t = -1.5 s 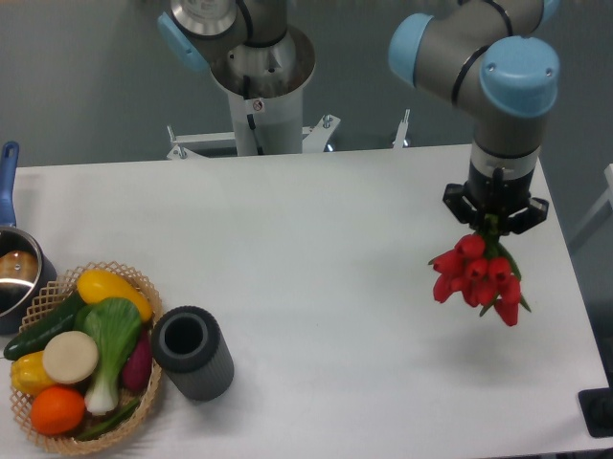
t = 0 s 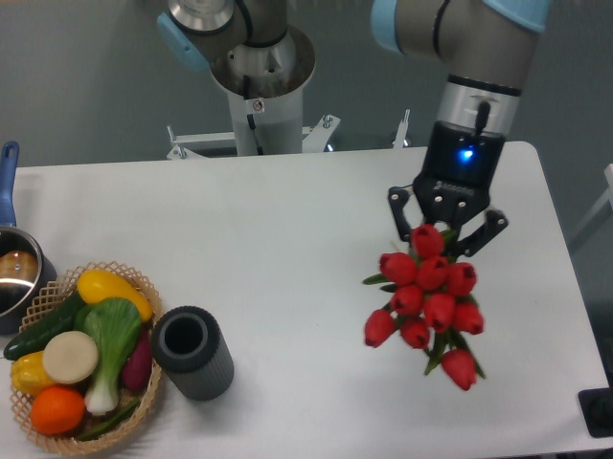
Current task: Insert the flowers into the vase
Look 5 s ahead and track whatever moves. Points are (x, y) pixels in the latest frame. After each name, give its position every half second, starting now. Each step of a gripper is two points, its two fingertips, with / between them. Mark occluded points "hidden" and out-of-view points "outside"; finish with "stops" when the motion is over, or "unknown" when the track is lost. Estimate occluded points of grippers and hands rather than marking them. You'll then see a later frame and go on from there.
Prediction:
red tulip bouquet: (429, 298) (335, 303) (234, 296) (133, 290) (112, 325) (115, 337) (123, 348) (130, 358) (130, 351) (153, 331) (184, 310)
dark gray cylindrical vase: (193, 353) (193, 353) (193, 353) (193, 353) (193, 353) (193, 353) (193, 353) (193, 353) (193, 341) (197, 336) (202, 334)
gripper: (424, 279)/(424, 279) (348, 294)/(348, 294) (228, 275)/(228, 275) (155, 287)/(155, 287) (136, 324)/(136, 324) (137, 331)/(137, 331) (144, 336)/(142, 333) (151, 357)/(145, 347) (155, 344)/(139, 322) (175, 350)/(152, 322) (219, 321)/(175, 273)

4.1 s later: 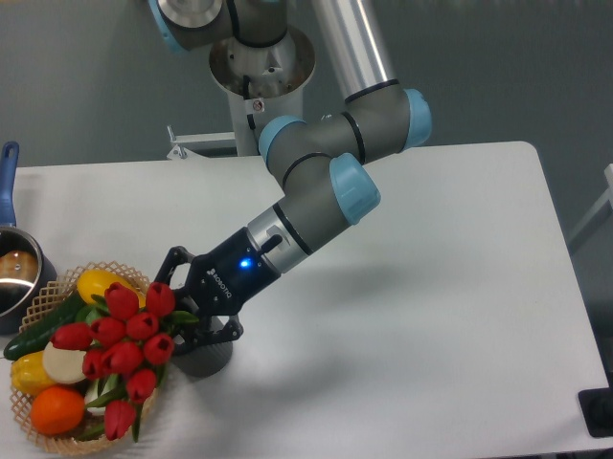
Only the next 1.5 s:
red tulip bouquet: (129, 348) (160, 327) (184, 310) (184, 310)
gripper: (157, 345)/(141, 322) (182, 350)/(156, 319) (222, 313)/(178, 265) (254, 286)/(204, 247)

